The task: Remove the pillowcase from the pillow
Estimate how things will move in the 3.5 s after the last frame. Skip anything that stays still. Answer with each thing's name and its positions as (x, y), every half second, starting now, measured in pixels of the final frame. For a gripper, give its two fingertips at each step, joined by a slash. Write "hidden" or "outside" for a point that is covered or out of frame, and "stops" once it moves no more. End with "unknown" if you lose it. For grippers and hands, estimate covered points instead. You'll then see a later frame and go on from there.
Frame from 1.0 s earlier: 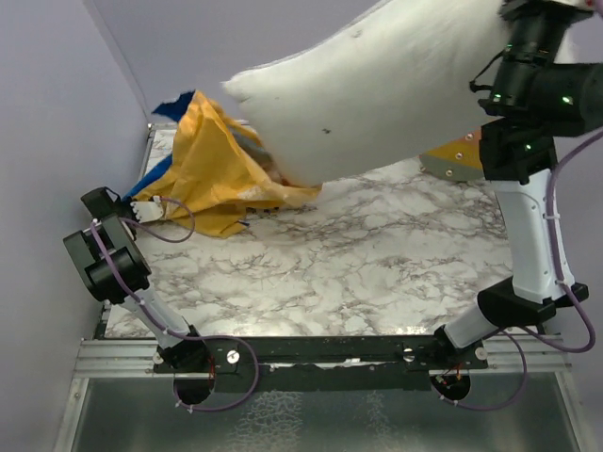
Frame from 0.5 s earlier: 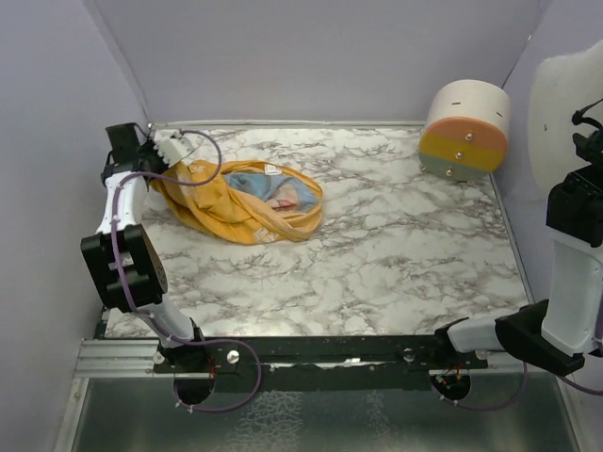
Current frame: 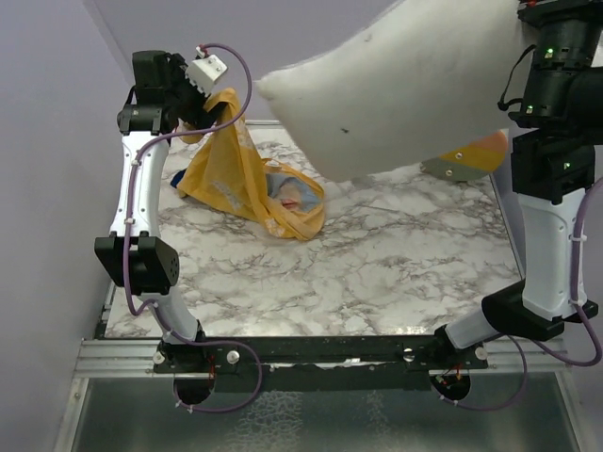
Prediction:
white pillow: (405, 88) (360, 159) (342, 221) (335, 237) (341, 228) (336, 228) (335, 229) (327, 229)
yellow and blue pillowcase: (246, 185) (233, 196) (230, 195) (222, 193) (222, 193) (218, 192) stops
robot's left gripper: (188, 89)/(216, 115) (176, 142)/(201, 166) (167, 181)/(166, 215) (156, 145)/(182, 169) (163, 171)/(195, 177) (183, 211)/(212, 212) (193, 220)/(223, 222) (192, 210)/(223, 211)
robot's right gripper: outside (421, 52)/(425, 54) (421, 126)/(425, 129) (410, 153)/(443, 169) (484, 171)/(515, 195) (442, 203)/(474, 217) (438, 210)/(471, 219) (414, 196)/(445, 197)

